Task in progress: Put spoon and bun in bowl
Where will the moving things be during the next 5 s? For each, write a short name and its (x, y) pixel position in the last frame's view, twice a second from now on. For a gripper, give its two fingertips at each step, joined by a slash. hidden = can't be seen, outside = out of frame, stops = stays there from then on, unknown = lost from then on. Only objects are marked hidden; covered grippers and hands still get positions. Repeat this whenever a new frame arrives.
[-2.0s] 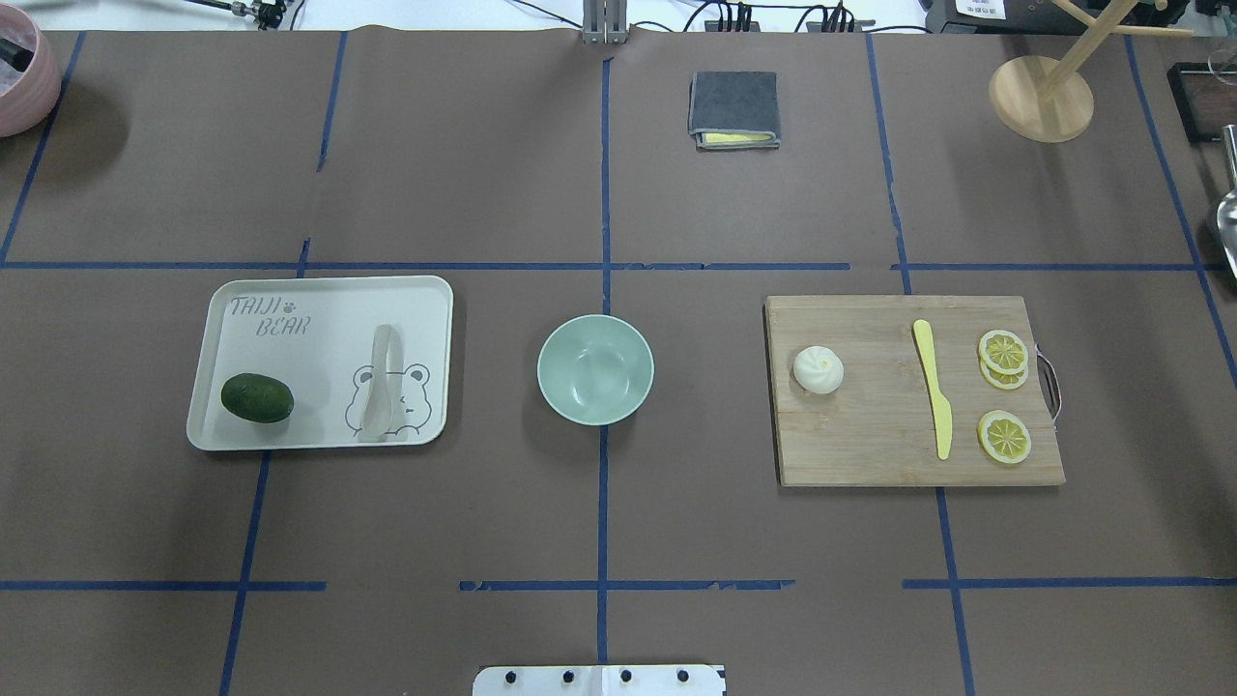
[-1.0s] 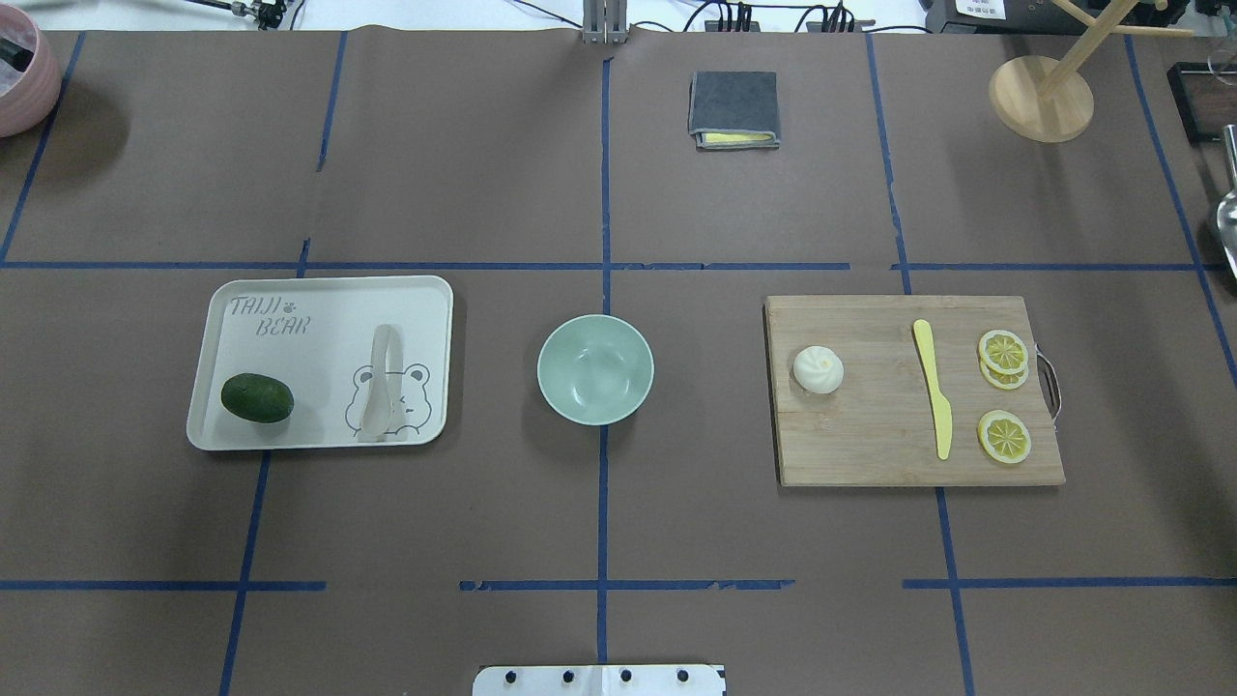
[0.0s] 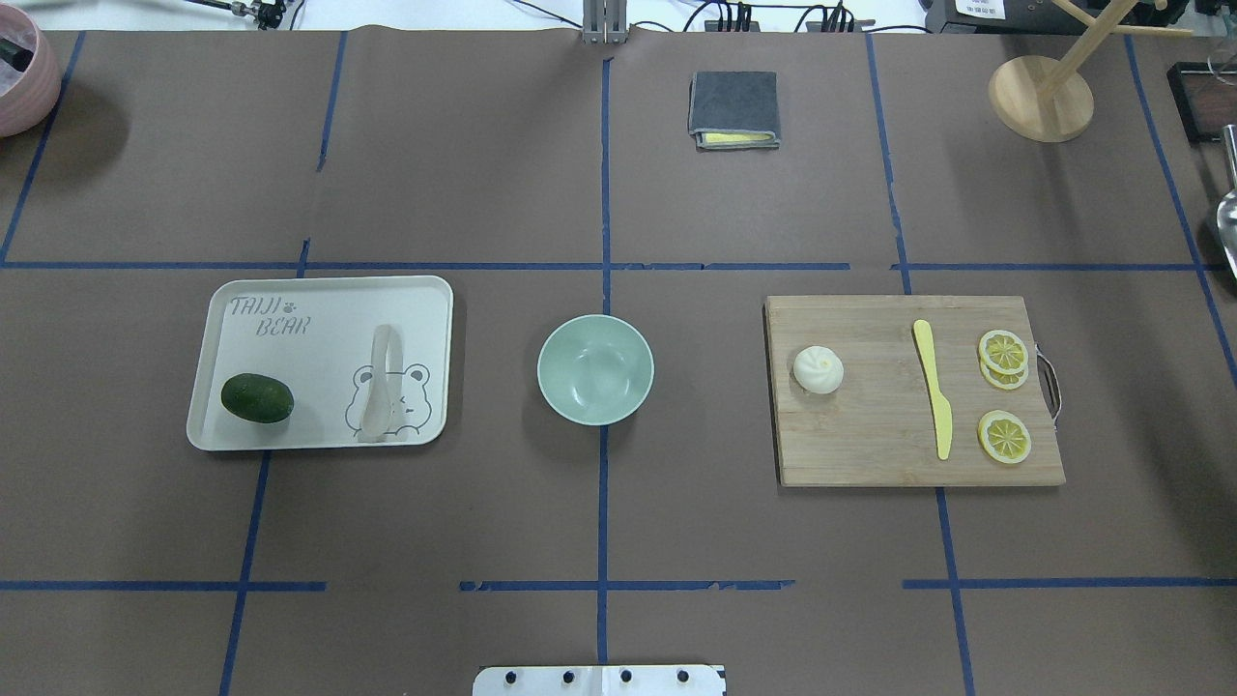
white ceramic spoon: (381, 385) (381, 385) (381, 385) (381, 385) (381, 385) (381, 385) (410, 368) (479, 342) (555, 321) (589, 344) (588, 358)
robot's left gripper: outside (140, 183)/(196, 216) (264, 267)/(332, 281) (346, 333)/(407, 334) (368, 349)/(414, 348) (381, 350)/(400, 350) (387, 345)/(400, 345) (457, 312)/(471, 310) (546, 291)/(559, 286) (568, 316)/(581, 310) (483, 323)/(556, 315)

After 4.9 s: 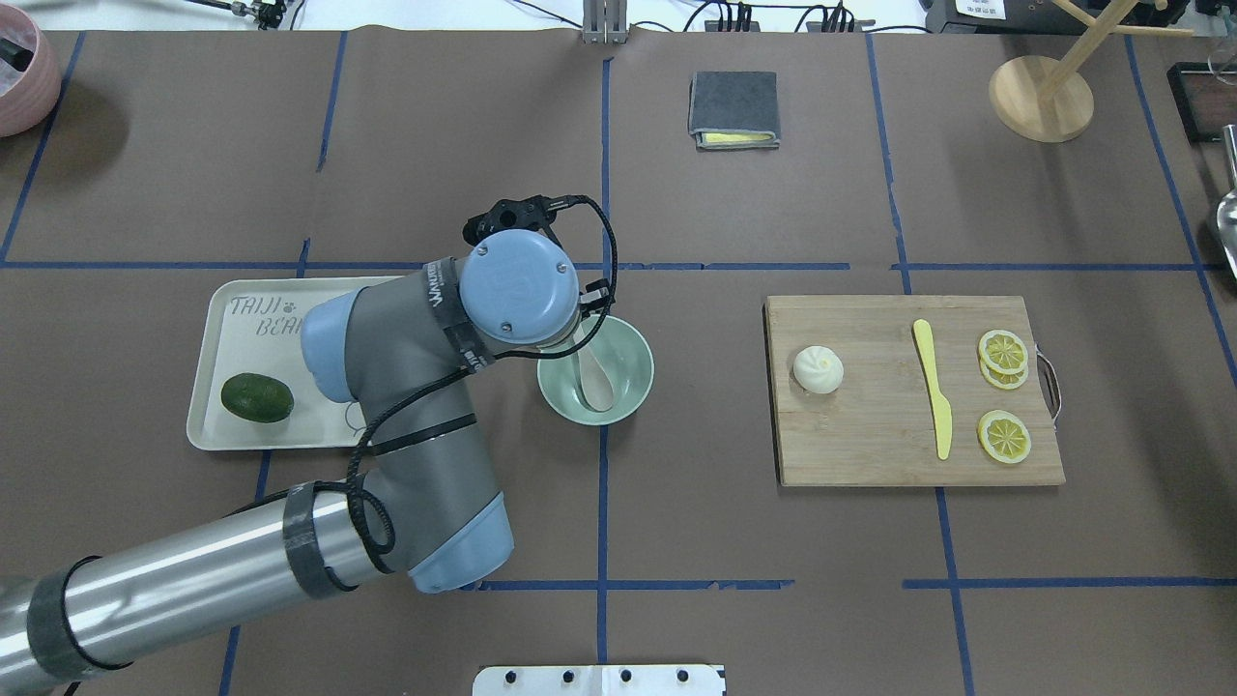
white bun: (818, 369) (818, 369) (818, 369) (818, 369) (818, 369) (818, 369) (818, 369) (787, 361) (701, 357) (624, 383) (603, 394)
robot's left gripper: (496, 327)/(564, 315) (334, 232)/(409, 262) outside/(30, 177) outside outside stops
robot's right gripper: outside (1221, 215)/outside (1098, 209)/(1162, 194) (929, 266)/(1002, 254) (811, 341)/(883, 324) (786, 361)/(845, 346) (817, 361)/(827, 359) (788, 352)/(794, 350) (669, 329)/(673, 329) (591, 343)/(595, 343) (582, 343)/(618, 343)

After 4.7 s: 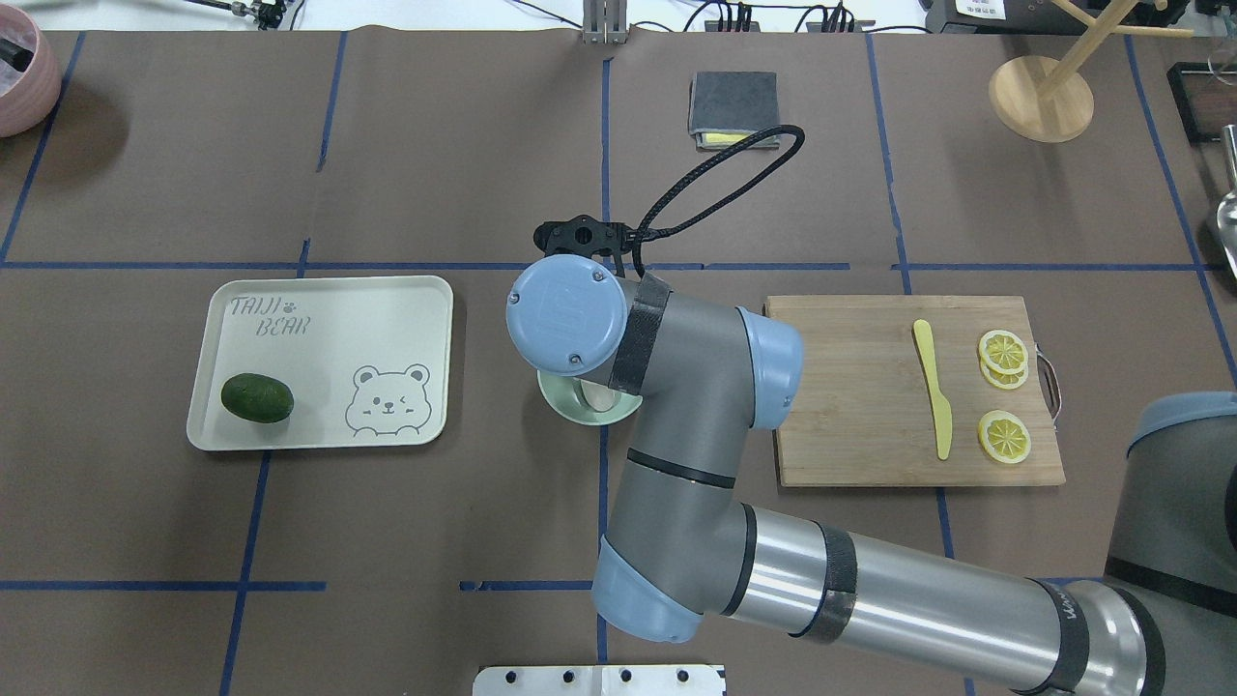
robot's right gripper: (589, 346)/(594, 346) (592, 331)/(649, 330) (763, 223)/(843, 208) (1074, 171)/(1149, 139) outside outside outside outside outside outside outside

